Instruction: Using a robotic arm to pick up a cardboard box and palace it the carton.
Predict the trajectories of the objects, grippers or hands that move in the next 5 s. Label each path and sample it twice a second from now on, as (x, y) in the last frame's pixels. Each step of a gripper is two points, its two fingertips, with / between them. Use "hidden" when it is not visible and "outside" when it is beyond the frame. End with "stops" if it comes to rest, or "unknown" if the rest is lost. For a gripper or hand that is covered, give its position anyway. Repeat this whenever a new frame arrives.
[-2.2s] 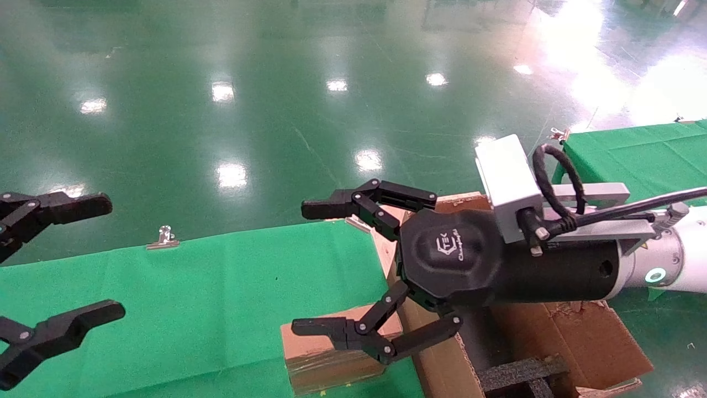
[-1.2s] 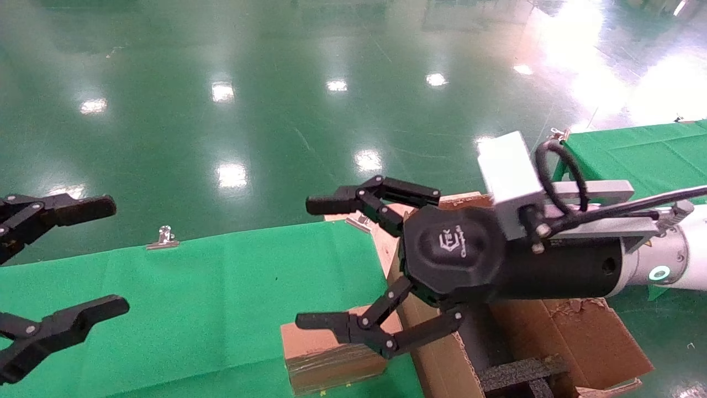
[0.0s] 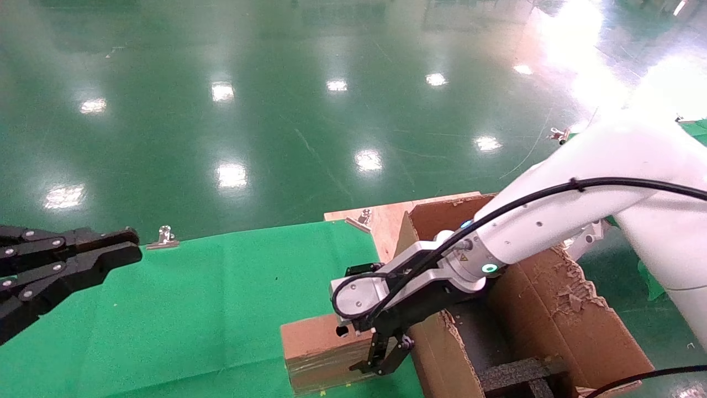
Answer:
small cardboard box: (340, 348) (340, 348) (340, 348) (341, 350) (336, 327) (327, 237) (367, 216) (449, 224) (538, 235) (558, 246) (567, 256)
robot's left gripper: (46, 273)/(44, 256) (46, 267)/(46, 262) (46, 271)/(44, 257) (42, 291)/(36, 242) (28, 317)/(18, 228) (19, 328)/(8, 223) stops
robot's right gripper: (354, 362)/(339, 308) (362, 357)/(345, 306) (360, 354)/(345, 308) (354, 346)/(345, 319) (347, 313)/(343, 301) (348, 236)/(344, 226) (395, 216)/(391, 206) (514, 215)/(512, 206) (574, 237)/(572, 228) (569, 243)/(571, 236) (579, 246)/(584, 243)

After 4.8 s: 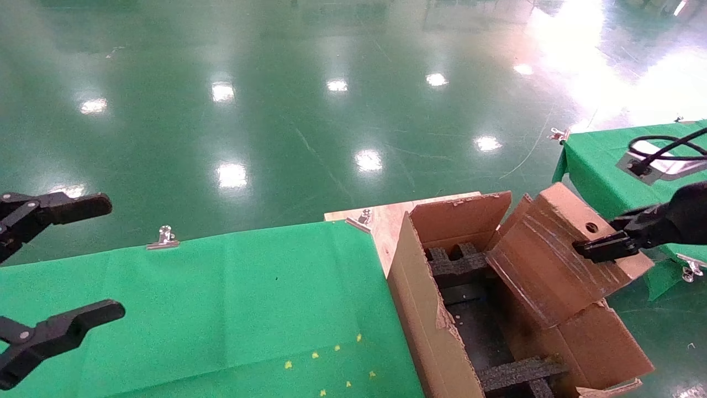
small cardboard box: (567, 255) (568, 256) (569, 273) (560, 286) (546, 294) (532, 302) (527, 306) (524, 309) (521, 312) (515, 317) (510, 321)
robot's right gripper: (575, 246)/(579, 242) (579, 245)/(584, 242) (577, 261)/(582, 259) (562, 275)/(567, 273) (539, 287)/(544, 285) (525, 300)/(530, 298) (518, 309)/(523, 307) (516, 311)/(522, 309) (516, 307)/(528, 302) (515, 286)/(540, 277) (461, 228)/(489, 214)

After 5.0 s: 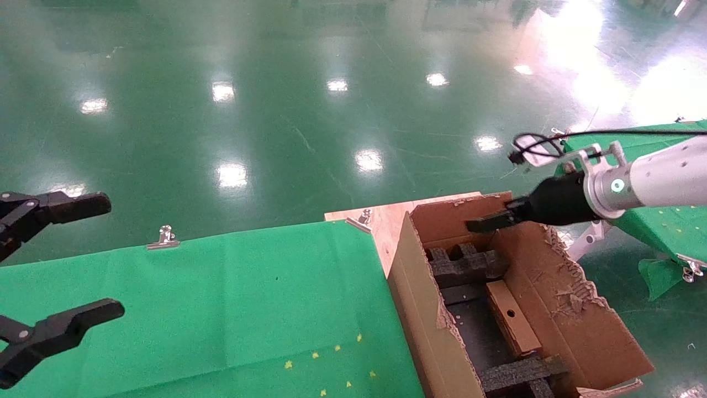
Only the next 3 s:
robot's right gripper: (461, 228)/(489, 214) (400, 212)/(425, 198) (372, 224)/(395, 205) (328, 247)/(347, 213) (301, 271)/(315, 217) (296, 298)/(304, 218) (306, 316)/(311, 220)

